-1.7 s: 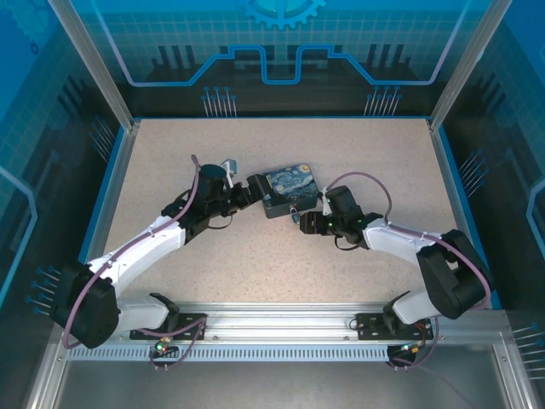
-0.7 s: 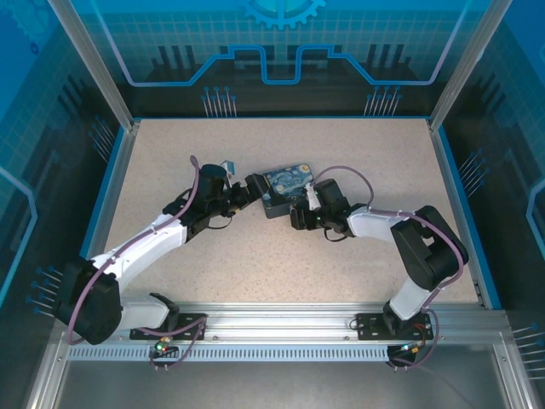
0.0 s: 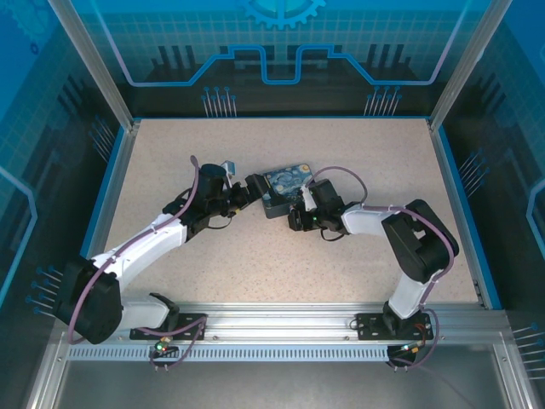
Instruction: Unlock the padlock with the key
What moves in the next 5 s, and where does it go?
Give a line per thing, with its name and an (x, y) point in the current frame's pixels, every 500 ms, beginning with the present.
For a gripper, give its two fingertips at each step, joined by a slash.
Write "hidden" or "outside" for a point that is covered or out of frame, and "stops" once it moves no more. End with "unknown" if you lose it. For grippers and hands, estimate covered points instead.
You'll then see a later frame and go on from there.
Starry Night patterned tin box: (289, 191) (289, 191) (289, 191) (289, 191) (289, 191) (290, 194) (294, 199) (297, 202) (299, 201) stops
small blue padlock with key: (295, 216) (295, 216) (295, 216) (296, 217) (296, 217) (301, 220) (307, 225) (310, 225) hidden hidden hidden
robot's left gripper: (246, 200)/(266, 186) (246, 200)/(266, 186) (247, 201)/(267, 186) (245, 200)/(265, 186) (240, 196)/(263, 184) (232, 194)/(259, 187) (241, 193)/(270, 194) (244, 198)/(273, 202) (247, 199)/(276, 204) stops
robot's right gripper: (290, 221)/(300, 220) (291, 221)/(299, 220) (292, 221)/(298, 220) (295, 222)/(296, 221) (295, 222)/(296, 222) (299, 224)/(300, 224) (306, 230)/(307, 230) (308, 232)/(309, 232) (310, 231)/(310, 231) (308, 231)/(309, 231) (308, 227)/(309, 227)

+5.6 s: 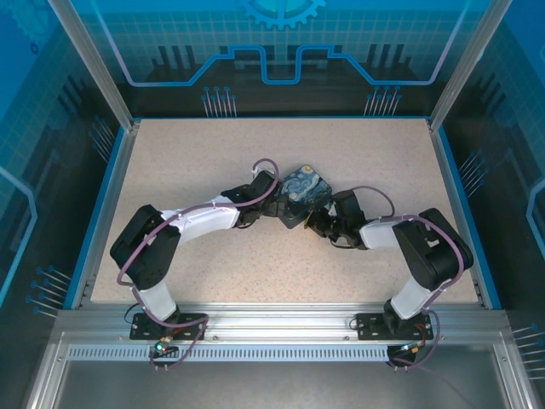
Starry Night patterned tin box: (302, 197) (303, 196) (305, 196) (305, 196) (306, 195) (306, 194) (311, 193) (316, 192) stops
small blue padlock with key: (312, 220) (315, 216) (318, 216) (319, 215) (321, 213) (323, 210) (328, 208) (333, 208) (330, 212) (327, 216) (327, 217)
robot's left gripper: (252, 199)/(280, 203) (255, 199)/(282, 204) (257, 200)/(284, 204) (257, 200)/(284, 204) (259, 200)/(286, 205) (260, 201)/(286, 205) (261, 201)/(287, 206) (252, 216)/(277, 222) (256, 204)/(283, 211) (269, 203)/(296, 212) (270, 199)/(297, 207)
robot's right gripper: (308, 223)/(308, 223) (314, 218)/(314, 218) (317, 217)/(317, 217) (317, 217)/(317, 217) (320, 213)/(321, 213) (321, 213)/(321, 213) (328, 212)/(328, 212) (334, 210)/(335, 210) (332, 214)/(332, 214) (325, 219)/(325, 220) (327, 221)/(327, 221)

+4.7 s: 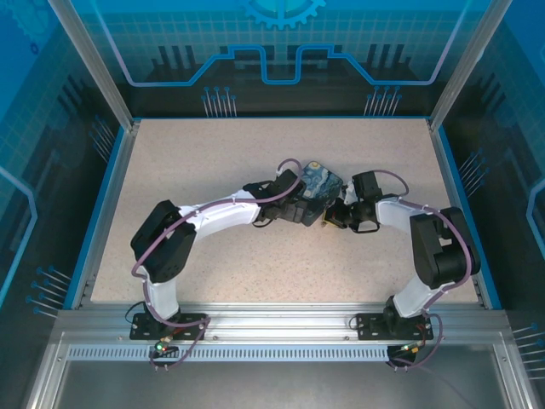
Starry Night patterned tin box: (314, 193) (317, 192) (319, 191) (321, 190) stops
small blue padlock with key: (326, 217) (328, 216) (331, 215) (333, 214) (336, 213) (339, 212) (341, 209) (349, 205) (322, 212) (272, 226) (227, 225)
robot's left gripper: (269, 201)/(297, 210) (269, 203)/(296, 211) (266, 205)/(293, 214) (281, 181)/(309, 190) (282, 186)/(309, 197) (284, 186)/(311, 196) (284, 186)/(311, 196) (283, 186)/(310, 196) (268, 174)/(297, 181) (224, 167)/(255, 166) (211, 172)/(242, 170)
robot's right gripper: (325, 219)/(325, 220) (331, 218)/(331, 218) (332, 212)/(332, 212) (332, 216)/(332, 217) (334, 216)/(335, 216) (338, 214)/(338, 214) (340, 209)/(341, 209) (351, 208)/(351, 209) (334, 209)/(334, 209) (273, 231)/(273, 231) (229, 229)/(229, 229)

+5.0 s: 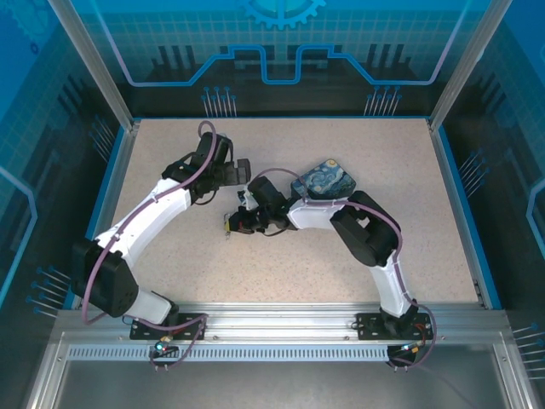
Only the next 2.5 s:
robot's left gripper: (211, 172)/(242, 170) (209, 175)/(241, 172) (206, 172)/(238, 169) (189, 176)/(221, 175) (170, 195)/(201, 192) (171, 192)/(200, 190)
robot's right gripper: (229, 229)/(229, 229) (235, 226)/(244, 228) (242, 213)/(263, 214) (335, 188)/(363, 193) (381, 194)/(413, 204) (371, 196)/(402, 201)

